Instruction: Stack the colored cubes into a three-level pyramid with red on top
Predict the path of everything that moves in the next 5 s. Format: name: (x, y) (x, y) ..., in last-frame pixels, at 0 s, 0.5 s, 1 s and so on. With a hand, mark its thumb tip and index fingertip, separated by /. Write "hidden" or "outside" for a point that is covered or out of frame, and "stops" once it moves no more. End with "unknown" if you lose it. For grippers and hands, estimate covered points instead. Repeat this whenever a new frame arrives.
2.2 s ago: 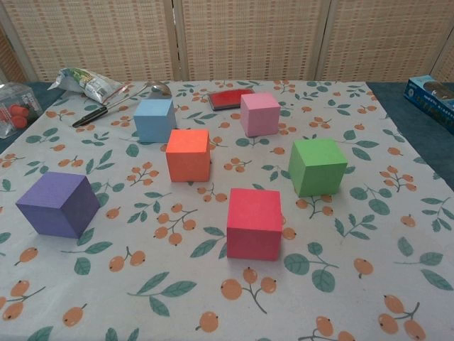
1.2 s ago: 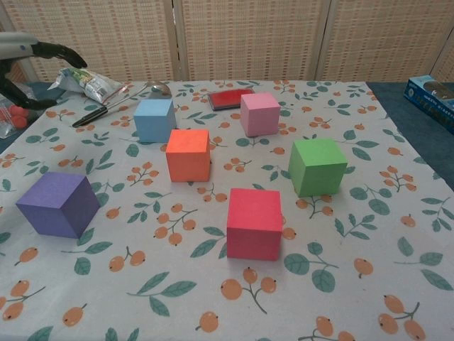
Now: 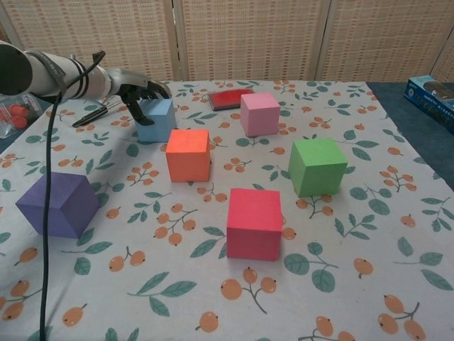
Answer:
light blue cube: (155, 121) (139, 108) (109, 132) (117, 152) (135, 153) (152, 150) (154, 152) (157, 153) (159, 154) stops
orange cube: (189, 155) (189, 155) (189, 155) (189, 155) (189, 155) (189, 155) (192, 155) (195, 155) (197, 156) stops
left robot hand: (153, 123)/(170, 97) (135, 110)/(152, 86) (103, 137)/(124, 107) (114, 157)/(133, 127) (133, 158)/(150, 128) (150, 155)/(167, 126) (153, 157)/(172, 128) (156, 157)/(174, 129) (159, 158)/(177, 130) stops

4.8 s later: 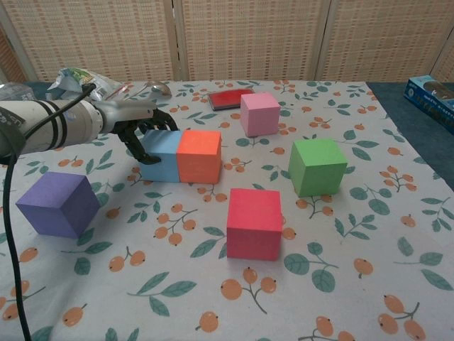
green cube: (317, 167) (317, 167) (317, 167) (317, 167) (317, 167) (317, 167) (317, 167) (317, 167) (317, 167) (301, 153) (273, 146)
left robot hand: (160, 160)/(179, 131) (160, 163)/(180, 130) (153, 165)/(178, 128) (135, 155)/(160, 118) (125, 152)/(151, 115) (135, 151)/(160, 114) (102, 142)/(132, 97) (41, 144)/(81, 86) (33, 154)/(76, 93) (26, 156)/(70, 93) (23, 157)/(66, 93)
right robot hand: outside outside outside outside outside outside outside (402, 165)/(352, 98) (355, 175)/(315, 126) (316, 163)/(290, 123) (284, 155)/(264, 118)

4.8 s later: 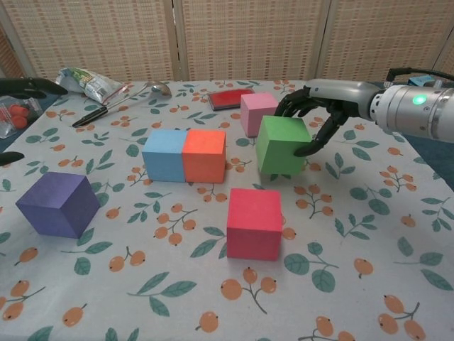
green cube: (283, 145) (259, 148) (245, 150) (244, 152) (240, 154) stops
left robot hand: (24, 156)/(67, 92) (21, 158)/(65, 94) (20, 158)/(64, 94) (22, 159)/(66, 96) (21, 162)/(66, 99) (22, 162)/(66, 99) (23, 163)/(67, 100) (23, 163)/(67, 100) (25, 164)/(69, 102) (27, 165)/(71, 103) (28, 166)/(72, 104)
right robot hand: (294, 153)/(274, 117) (268, 156)/(250, 120) (252, 158)/(236, 122) (251, 159)/(236, 124) (247, 161)/(233, 127) (248, 160)/(233, 125) (247, 161)/(232, 127) (246, 161)/(231, 127) (247, 161)/(231, 128) (245, 161)/(231, 128) (248, 161)/(226, 111)

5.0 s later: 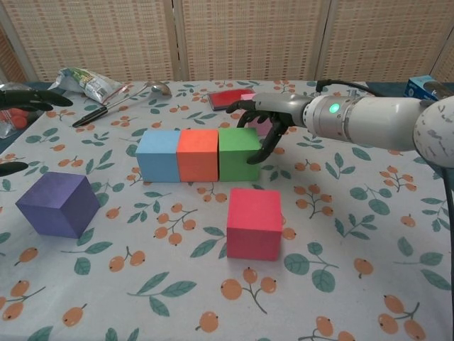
light blue cube: (159, 156) (159, 156) (159, 156) (159, 156) (153, 156) (153, 156) (151, 156) stops
orange cube: (197, 155) (197, 155) (197, 155) (197, 155) (192, 156) (192, 156) (190, 156) stops
green cube: (239, 154) (239, 154) (239, 154) (238, 154) (232, 156) stops
purple cube: (60, 205) (60, 205) (60, 205) (60, 205) (60, 205) (60, 205) (60, 205) (60, 205) (60, 205) (59, 197) (89, 156)
left robot hand: (28, 166)/(72, 104) (27, 166)/(72, 104) (26, 166)/(70, 104) (24, 166)/(68, 105) (26, 167)/(70, 106) (25, 169)/(69, 109) (23, 176)/(69, 117) (20, 190)/(71, 131) (26, 209)/(78, 155) (38, 205)/(78, 161) (76, 160)/(102, 125)
right robot hand: (248, 161)/(226, 111) (263, 150)/(239, 98) (275, 142)/(248, 87) (258, 145)/(232, 90) (254, 149)/(229, 93) (255, 154)/(231, 99) (256, 152)/(232, 96) (265, 137)/(238, 76) (334, 107)/(306, 33) (380, 105)/(351, 26) (401, 108)/(373, 25)

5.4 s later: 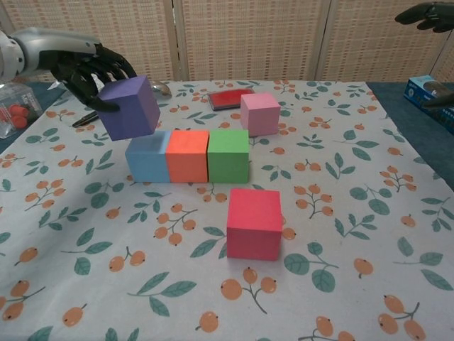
purple cube: (128, 108) (158, 119) (165, 121) (164, 121) (162, 123) (164, 123) stops
left robot hand: (118, 108)/(137, 78) (153, 119)/(168, 91) (160, 122)/(176, 93) (157, 122)/(175, 94) (155, 123)/(175, 95) (157, 123)/(176, 96) (160, 124)/(178, 96) (161, 125)/(180, 96) (159, 126)/(181, 93) (155, 128)/(179, 88) (130, 129)/(155, 84)
right robot hand: (421, 107)/(395, 19) (431, 109)/(405, 23) (431, 111)/(405, 27) (429, 112)/(403, 30) (427, 112)/(402, 30) (428, 112)/(403, 31) (429, 113)/(404, 31) (430, 114)/(405, 33) (431, 114)/(405, 33) (432, 113)/(407, 31) (428, 120)/(400, 41)

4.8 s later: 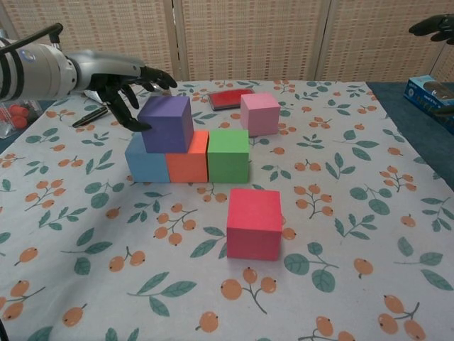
left robot hand: (151, 128)/(176, 86) (88, 130)/(114, 81) (49, 157)/(79, 104) (40, 166)/(69, 113) (40, 169)/(68, 117) (39, 171)/(67, 119) (38, 174)/(67, 122) (38, 176)/(67, 124) (36, 181)/(67, 129) (34, 181)/(63, 129) (27, 176)/(55, 123)
right robot hand: (434, 112)/(409, 31) (416, 136)/(382, 62) (322, 150)/(286, 86) (254, 157)/(221, 104) (240, 163)/(211, 113) (238, 164)/(208, 114) (244, 159)/(214, 107) (285, 153)/(253, 98) (277, 181)/(244, 127) (273, 182)/(240, 129) (298, 143)/(267, 90)

